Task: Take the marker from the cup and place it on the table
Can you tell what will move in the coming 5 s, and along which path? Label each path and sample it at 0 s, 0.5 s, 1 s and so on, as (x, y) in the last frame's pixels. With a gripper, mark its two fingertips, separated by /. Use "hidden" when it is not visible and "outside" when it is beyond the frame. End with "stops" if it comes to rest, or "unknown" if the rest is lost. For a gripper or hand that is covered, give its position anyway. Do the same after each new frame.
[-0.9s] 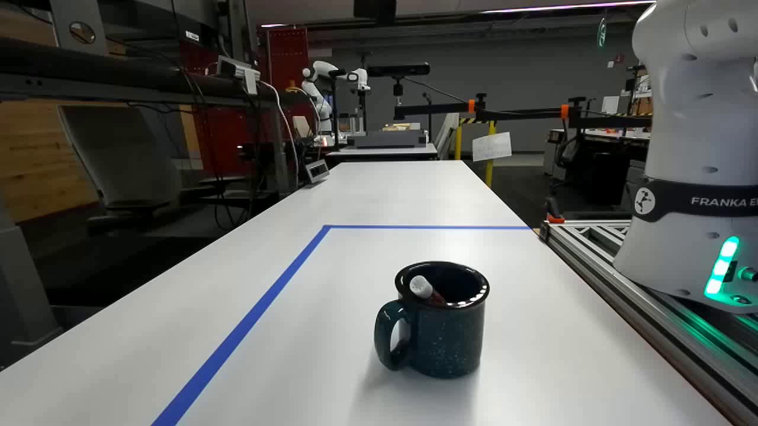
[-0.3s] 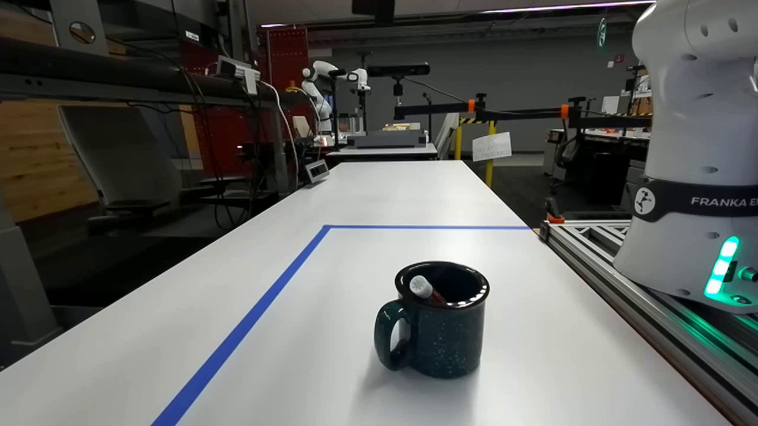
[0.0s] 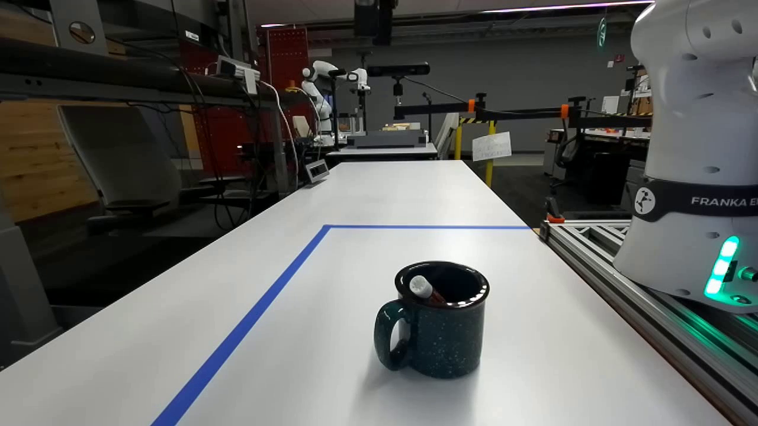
red and white marker: (445, 312) (445, 312) (445, 312) (445, 312) (445, 312) (445, 312) (443, 312) (446, 281) (449, 249) (450, 243) (449, 252)
gripper: (380, 48)/(367, 42) (379, 136)/(395, 133) (387, 155)/(411, 155) (410, 204)/(456, 221) (397, 222)/(448, 250) (394, 260)/(438, 290) (406, 286)/(423, 297) (409, 289)/(420, 297) (416, 245)/(427, 249) (413, 181)/(420, 181) (423, 195)/(425, 197)

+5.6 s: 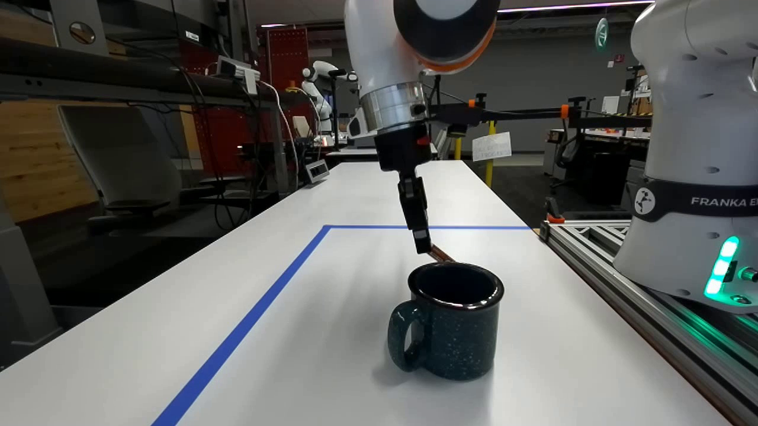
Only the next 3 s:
red and white marker: (448, 264) (440, 274) (432, 284) (425, 293) stops
gripper: (424, 246)/(425, 250) (411, 268)/(411, 274) (385, 265)/(383, 283) (378, 240)/(375, 267) (389, 197)/(386, 215) (396, 173)/(395, 187) (397, 173)/(395, 187)

